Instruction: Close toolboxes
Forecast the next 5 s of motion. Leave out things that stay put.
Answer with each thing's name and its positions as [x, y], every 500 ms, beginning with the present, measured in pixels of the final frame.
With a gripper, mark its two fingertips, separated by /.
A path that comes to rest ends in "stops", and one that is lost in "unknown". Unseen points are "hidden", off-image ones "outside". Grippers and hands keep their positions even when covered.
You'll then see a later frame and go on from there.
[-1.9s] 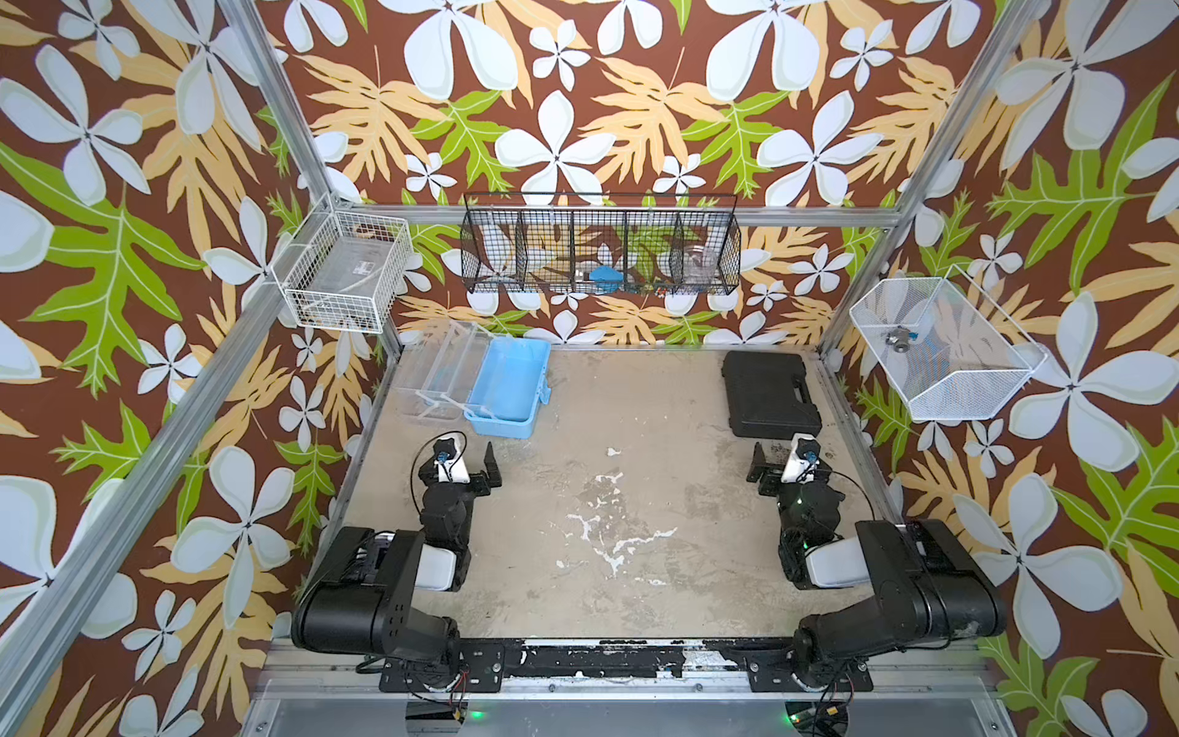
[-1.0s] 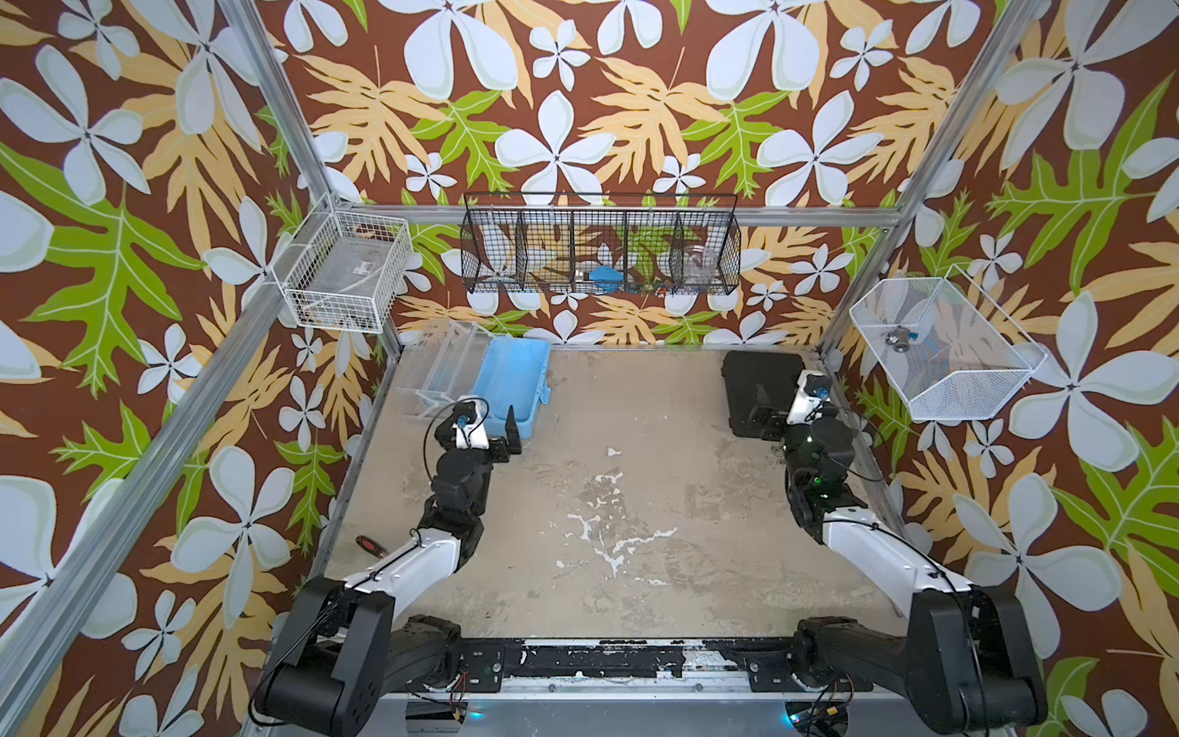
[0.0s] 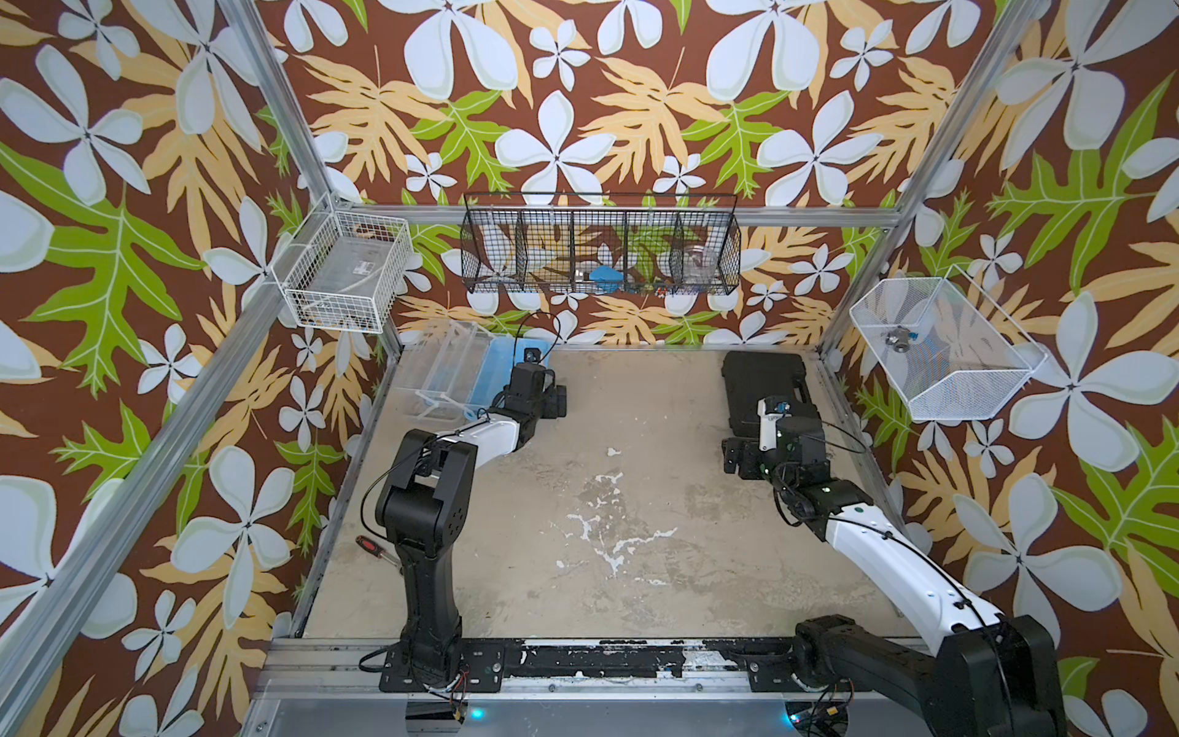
blue toolbox with clear lid: [481, 378] [497, 387] [554, 421] [570, 434] [573, 439] [580, 444] stops
robot's left gripper: [525, 390]/[561, 391] [557, 418]/[593, 420] [615, 465]/[651, 465] [566, 387]/[613, 387] [460, 408]/[505, 397] [460, 422]/[504, 411] [481, 469]/[510, 454] [501, 495]/[523, 482] [505, 491]/[523, 480] [518, 479]/[523, 477] [509, 477]/[512, 476]
robot's right gripper: [724, 442]/[768, 444] [723, 444]/[766, 445] [719, 451]/[761, 452] [685, 457]/[720, 460] [613, 467]/[640, 468] [646, 465]/[664, 466] [657, 462]/[687, 463] [658, 473]/[687, 473] [658, 478]/[683, 479] [655, 481]/[676, 481] [658, 475]/[669, 474]

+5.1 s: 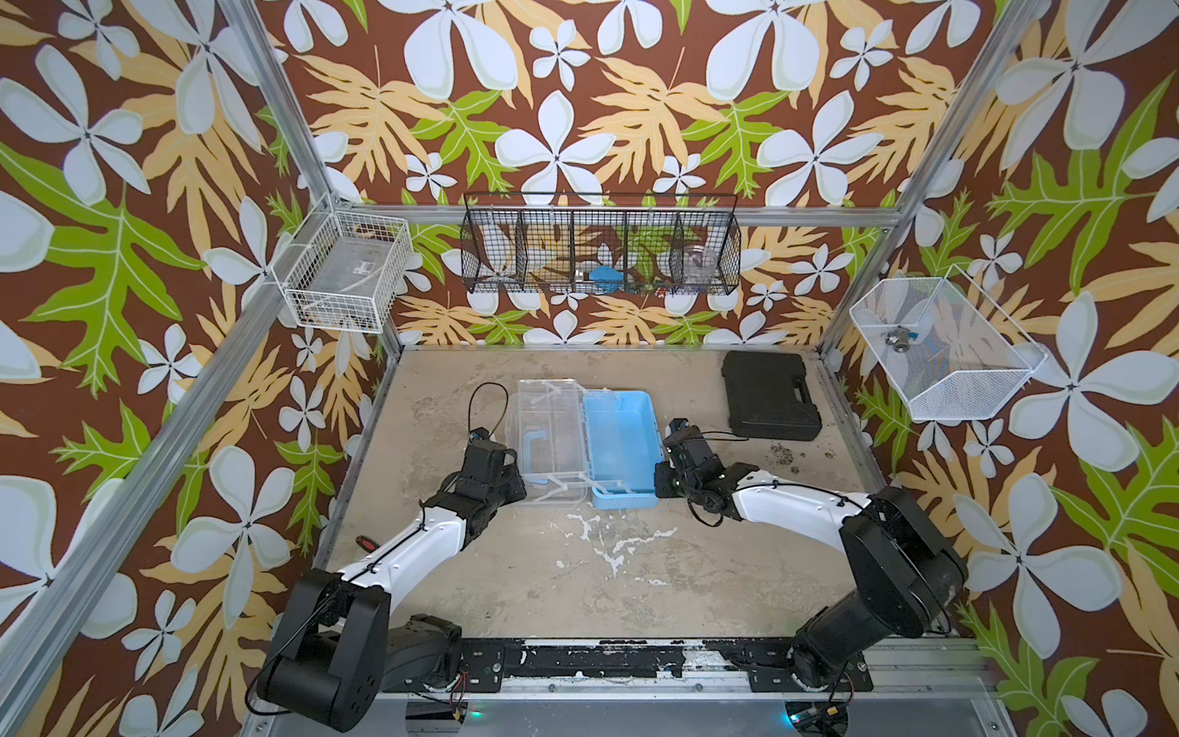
blue toolbox with clear lid: [588, 442] [584, 442] [590, 439] [594, 436] [601, 434] [620, 448] [626, 455] [630, 455] [632, 458] [633, 463] [632, 469]
robot's left gripper: [509, 477]/[512, 476] [502, 473]/[505, 472] [510, 464]/[514, 464] [518, 453]/[521, 453] [537, 440]/[541, 441] [550, 441]/[553, 443] [551, 443]/[554, 445] [574, 441]/[577, 443] [609, 448]/[629, 466] [645, 462]/[679, 486] [622, 434]/[662, 451]
robot's right gripper: [659, 474]/[667, 474] [656, 471]/[659, 470] [664, 472]/[667, 471] [663, 471]/[666, 470] [666, 469]/[669, 469] [661, 486]/[684, 481] [663, 483]/[684, 482] [663, 488]/[679, 491] [663, 485]/[680, 487] [667, 484]/[683, 487] [678, 473]/[698, 477]

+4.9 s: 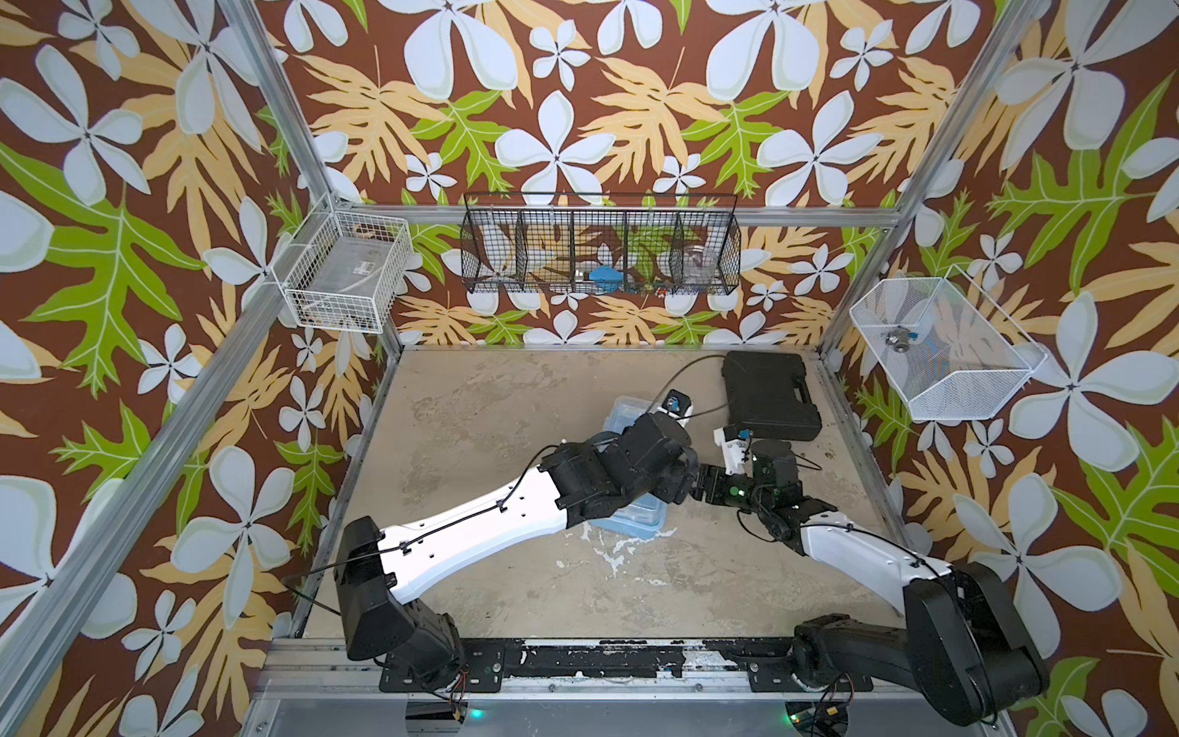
blue toolbox with clear lid: [632, 468] [632, 471] [634, 471] [613, 467] [602, 464] stops
robot's left gripper: [651, 443]/[691, 465] [600, 444]/[644, 463] [608, 435]/[649, 448] [579, 432]/[614, 438] [571, 440]/[611, 444] stops
robot's right gripper: [675, 474]/[694, 478] [683, 477]/[704, 481] [685, 483]/[707, 487] [684, 478]/[706, 482] [676, 479]/[699, 483] [669, 481]/[688, 487] [660, 477]/[673, 483] [650, 482]/[660, 490] [645, 480]/[651, 489] stops

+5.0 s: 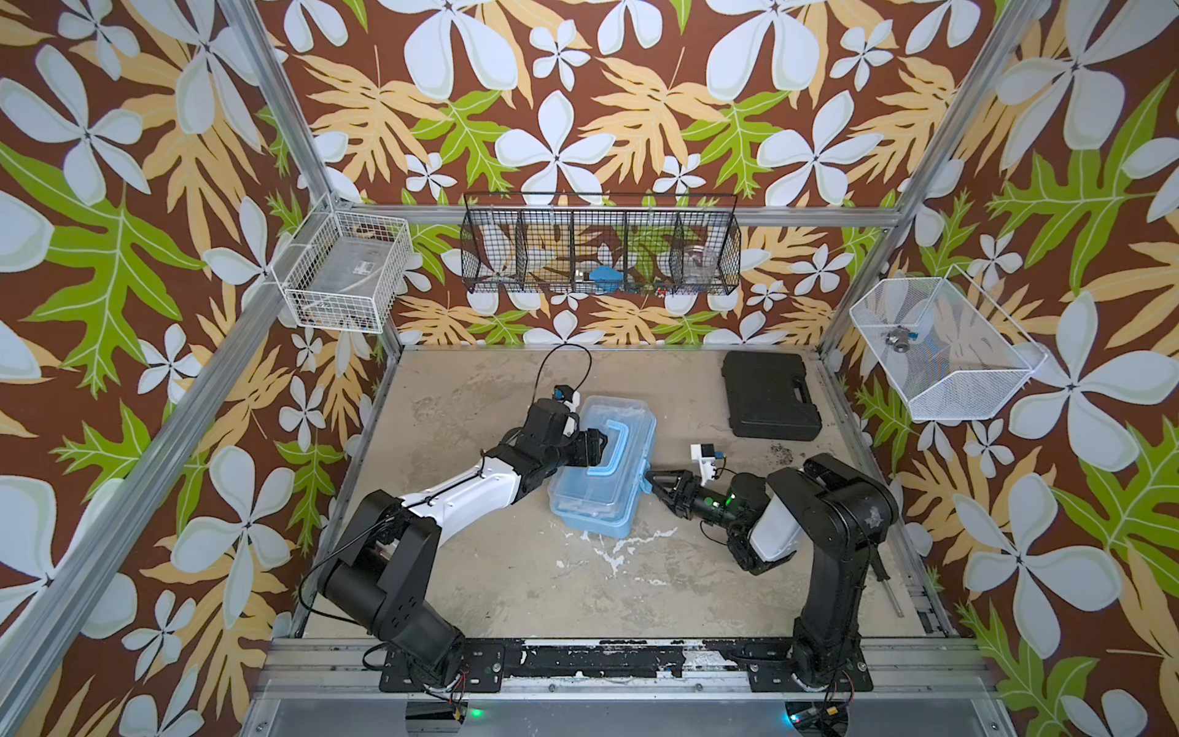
robot's left gripper: [576, 442]/[606, 443] [577, 443]/[607, 444] [581, 445]/[613, 447] [582, 445]/[614, 447] [584, 446]/[616, 448] [585, 446]/[618, 449] [584, 458]/[627, 461] stops

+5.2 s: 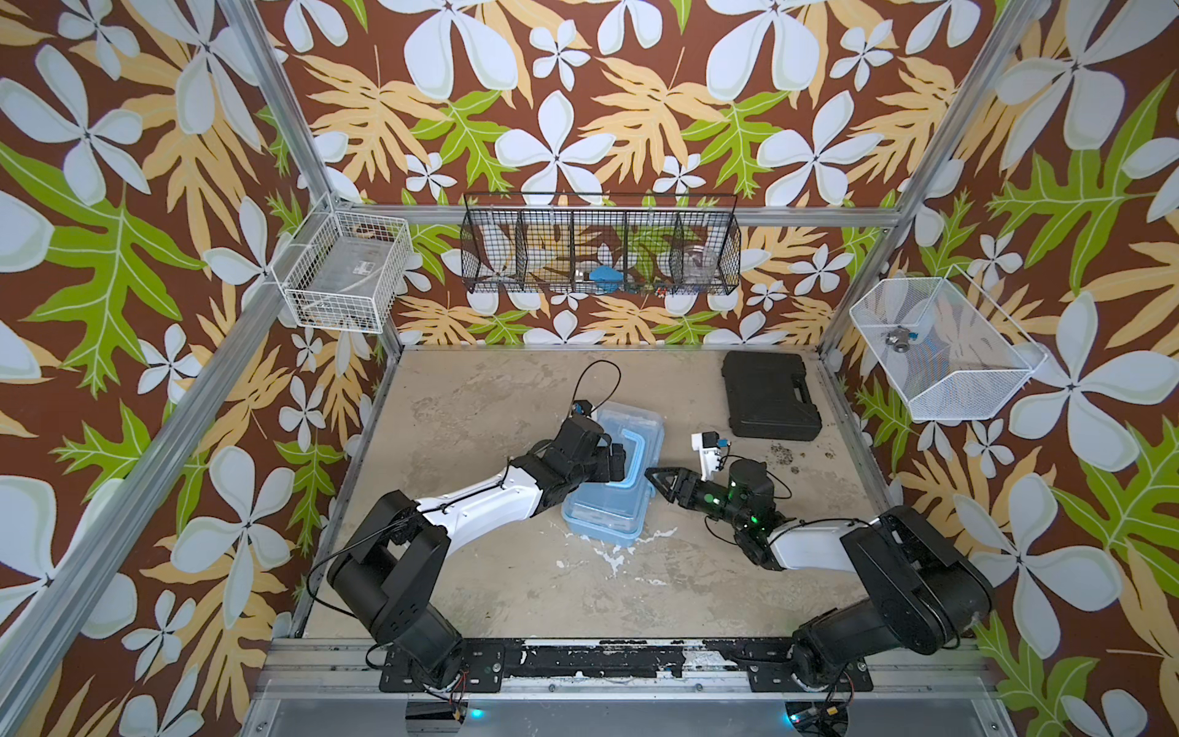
robot's left gripper: [585, 457]/[626, 458] [585, 457]/[625, 457] [587, 459]/[627, 460] [587, 460]/[627, 460] [587, 460]/[627, 460] [589, 460]/[629, 460] [586, 450]/[631, 450] [459, 435]/[508, 428] [426, 458]/[475, 446] stops
robot's right gripper: [645, 474]/[657, 478] [646, 479]/[656, 482] [657, 500]/[665, 505] [672, 492]/[676, 495] [665, 489]/[666, 489] [658, 488]/[659, 489] [687, 439]/[723, 441] [741, 469]/[789, 469] [768, 452]/[813, 461] [759, 443]/[802, 448] [749, 441]/[791, 443]

